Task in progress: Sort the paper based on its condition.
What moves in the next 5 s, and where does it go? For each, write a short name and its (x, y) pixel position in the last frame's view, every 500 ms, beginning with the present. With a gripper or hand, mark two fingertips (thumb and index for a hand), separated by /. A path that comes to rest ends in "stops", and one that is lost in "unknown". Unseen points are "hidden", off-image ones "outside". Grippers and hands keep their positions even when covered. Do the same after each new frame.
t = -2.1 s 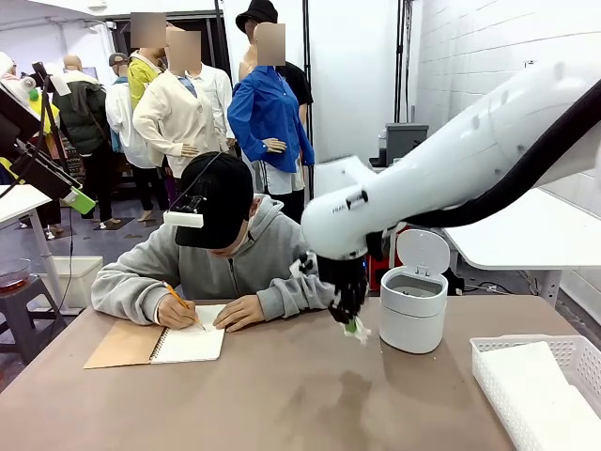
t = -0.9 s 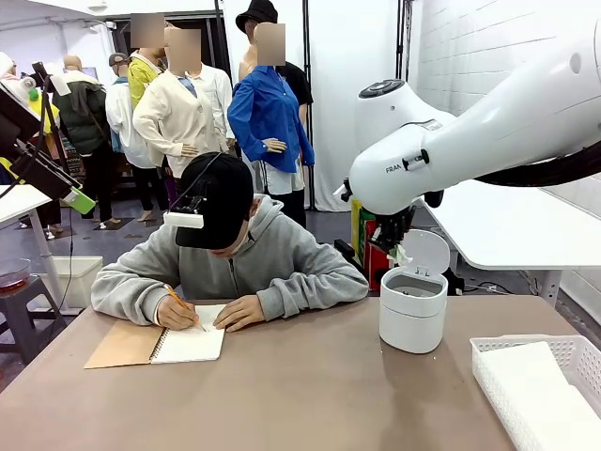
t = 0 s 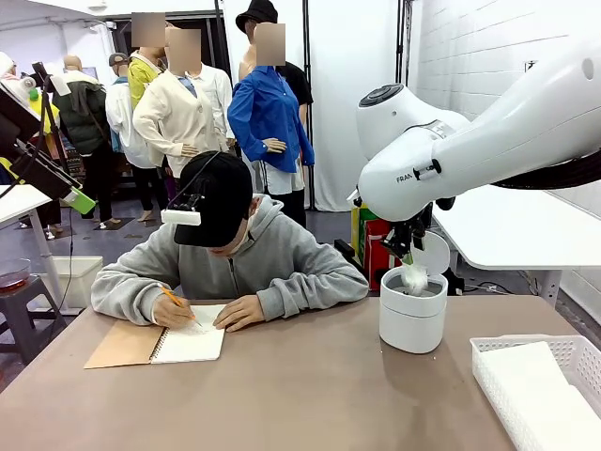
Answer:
crumpled white paper ball: (414, 279) (418, 289) (422, 297) stops
white notebook sheet: (191, 334) (191, 334) (191, 333) (191, 333) (191, 333) (191, 332) (191, 332) (193, 326) (197, 320) (205, 319) (192, 315)
orange pencil: (181, 304) (158, 319) (139, 331) (140, 331) (141, 331) (141, 332) (139, 333) (144, 338) (145, 338) (142, 332) (139, 316)
hand on the left: (189, 309)/(193, 319) (167, 325)/(167, 339) (150, 337)/(147, 356) (151, 337)/(149, 357) (153, 338)/(151, 358) (153, 338)/(149, 359) (151, 338)/(145, 360) (153, 342)/(145, 362) (153, 342)/(143, 363) (150, 336)/(140, 359) (150, 317)/(147, 335)
hand on the right: (222, 312)/(214, 324) (199, 327)/(197, 346) (181, 339)/(183, 362) (187, 338)/(181, 355) (186, 338)/(179, 354) (188, 338)/(179, 352) (191, 340)/(180, 348) (194, 340)/(196, 346) (200, 340)/(208, 346) (214, 341)/(220, 348) (215, 317)/(216, 331)
robot's right gripper: (419, 252)/(408, 262) (424, 243)/(401, 267) (414, 246)/(387, 270) (412, 247)/(385, 270) (356, 242)/(329, 261) (316, 226)/(288, 237) (303, 197)/(271, 204) (292, 174)/(259, 180) stops

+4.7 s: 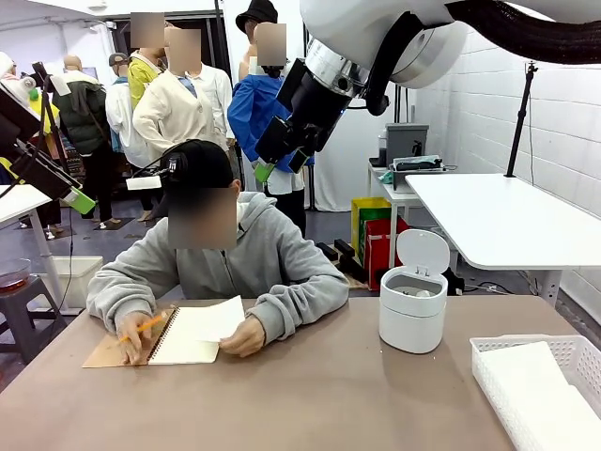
white notebook sheet: (208, 320) (181, 311) (173, 308) (172, 301) (201, 286) (255, 291) (309, 295) stops
orange pencil: (141, 328) (137, 308) (134, 309) (135, 307) (145, 298) (149, 300) (153, 303) (178, 301) stops
hand on the left: (148, 333)/(138, 356) (150, 306)/(153, 321) (145, 304)/(154, 320) (145, 300)/(157, 316) (161, 296)/(171, 305) (162, 299)/(171, 309) (162, 302)/(172, 312) (184, 300)/(189, 311) stops
hand on the right: (221, 341)/(224, 349) (211, 302)/(210, 319) (207, 298)/(203, 314) (206, 295)/(199, 308) (223, 292)/(216, 302) (260, 290)/(251, 306) (297, 288)/(286, 309) stops
robot's right gripper: (291, 172)/(259, 178) (291, 172)/(259, 178) (291, 172)/(259, 178) (291, 172)/(259, 178) (291, 172)/(259, 178) (291, 172)/(259, 178) (305, 189)/(268, 182) (328, 233)/(290, 212) (333, 250)/(295, 225) (335, 272)/(301, 240) (350, 292)/(317, 260)

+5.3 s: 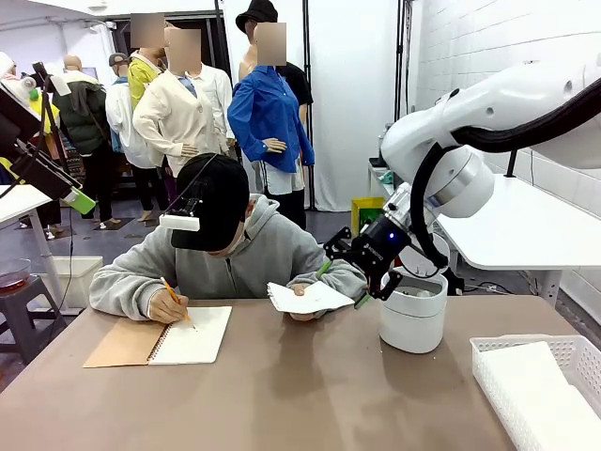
white notebook sheet: (309, 298) (308, 298) (307, 297) (305, 297) (303, 292) (309, 258) (342, 215) (404, 219) (474, 251) (507, 280) (531, 307)
orange pencil: (177, 303) (179, 304) (181, 306) (181, 312) (178, 318) (176, 320) (177, 317) (178, 312) (178, 308) (175, 311) (171, 315)
hand on the left: (184, 302)/(186, 313) (186, 303)/(188, 314) (187, 305)/(189, 317) (186, 311)/(188, 322) (185, 317)/(186, 328) (183, 319)/(184, 330) (183, 316)/(185, 327) (184, 311)/(186, 323) (184, 307)/(187, 318) (181, 310)/(183, 322) (177, 315)/(177, 327)
hand on the right: (298, 290)/(289, 312) (298, 290)/(290, 312) (299, 290)/(290, 312) (299, 290)/(290, 312) (298, 288)/(290, 307) (297, 287)/(290, 299) stops
robot's right gripper: (353, 307)/(319, 277) (334, 319)/(303, 284) (318, 319)/(297, 292) (308, 312)/(302, 304) (304, 306)/(304, 306) (307, 261)/(307, 260) (329, 221)/(329, 221) (401, 200)/(401, 200) (476, 243)/(475, 243) (521, 301)/(521, 301) (531, 311)/(530, 311)

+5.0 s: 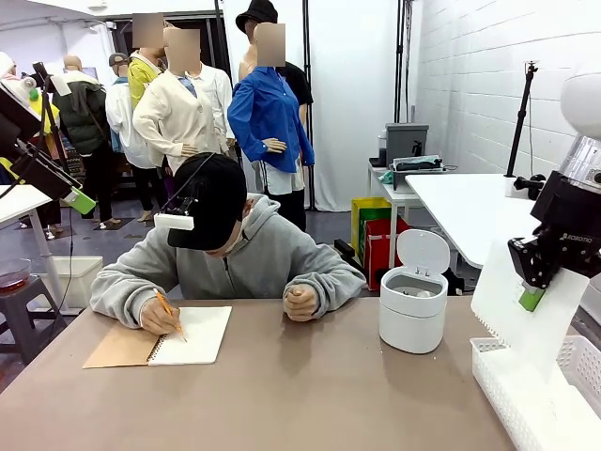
white notebook sheet: (531, 307) (539, 326) (548, 346) (557, 359) (550, 365) (544, 371) (537, 378) (539, 398) stops
orange pencil: (171, 315) (172, 312) (173, 308) (173, 304) (157, 302) (141, 299) (126, 296) (126, 310) (137, 325) (140, 329) (141, 331)
hand on the left: (177, 315)/(177, 327) (178, 311)/(178, 323) (179, 308)/(179, 319) (179, 303)/(179, 315) (164, 301)/(163, 312) (149, 298)/(147, 308) (134, 295)/(131, 305) (137, 310)/(139, 331) (149, 327)/(147, 347) (155, 332)/(149, 352) (158, 334)/(149, 353)
hand on the right: (293, 289)/(287, 298) (293, 290)/(287, 298) (294, 290)/(287, 299) (294, 290)/(286, 299) (290, 292)/(284, 301) (286, 294)/(281, 304) (283, 296)/(278, 306) (226, 318)/(220, 332) (195, 333)/(186, 352) (194, 339)/(186, 351) (192, 342)/(197, 349)
robot's right gripper: (531, 311)/(530, 311) (532, 317)/(531, 317) (550, 359)/(549, 359) (565, 374)/(564, 373) (564, 381)/(563, 381) (550, 397)/(550, 396) (563, 404)/(546, 399) outside/(575, 398) outside/(584, 385) outside/(574, 364) outside/(576, 366)

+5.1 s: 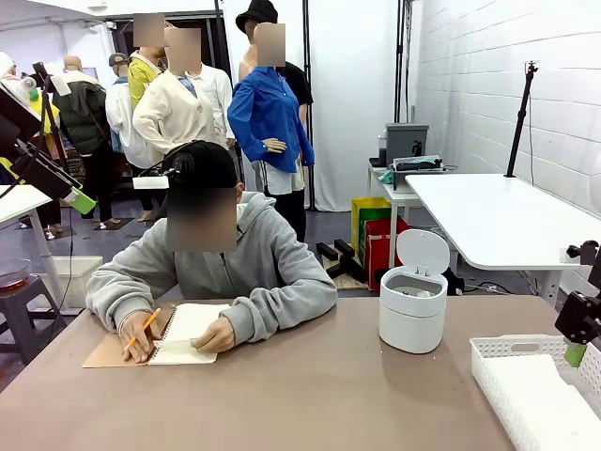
white notebook sheet: (193, 328) (198, 323) (200, 322) (199, 313) (199, 304) (190, 299) (180, 293) (193, 288) (237, 282) (280, 277) (278, 278)
orange pencil: (141, 332) (142, 331) (144, 328) (152, 315) (160, 302) (153, 301) (146, 301) stops
hand on the left: (158, 335)/(148, 353) (158, 335)/(149, 353) (159, 333)/(152, 349) (166, 318)/(164, 330) (174, 303)/(177, 311) (165, 302)/(172, 308) (157, 300)/(168, 306) (154, 298)/(163, 305) stops
hand on the right: (192, 343)/(199, 349) (201, 340)/(210, 347) (207, 338)/(215, 344) (212, 323)/(216, 330) (216, 307)/(217, 317) (213, 296)/(210, 308) (210, 285)/(203, 300) (225, 284)/(216, 297) (257, 285)/(249, 295) (281, 283)/(274, 292) (281, 284)/(274, 292)
robot's right gripper: outside/(576, 366) (574, 338)/(523, 341) (454, 260)/(421, 269) (376, 192)/(346, 200) (347, 148)/(319, 154) (336, 143)/(306, 147) stops

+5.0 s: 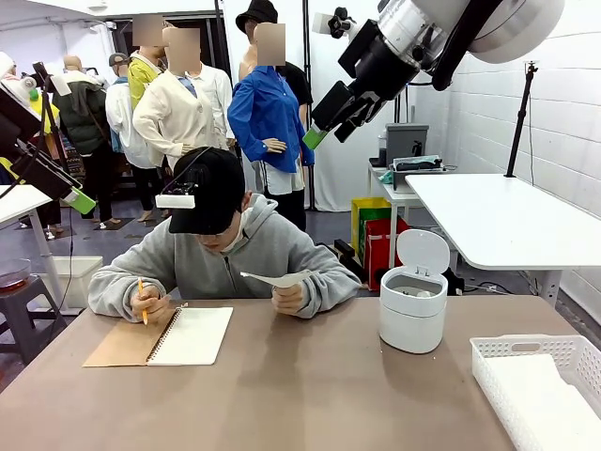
orange pencil: (143, 302) (162, 302) (178, 302) stops
hand on the left: (156, 294)/(163, 303) (171, 297)/(176, 308) (184, 300)/(186, 311) stops
robot's right gripper: (337, 140)/(308, 145) (338, 146)/(308, 147) (368, 190)/(329, 176) (368, 221)/(330, 196) (366, 227)/(328, 203) (343, 258)/(307, 230) (335, 287)/(299, 258) (308, 299)/(281, 264) (300, 300)/(278, 270) (292, 289)/(284, 278) (288, 282)/(288, 281)

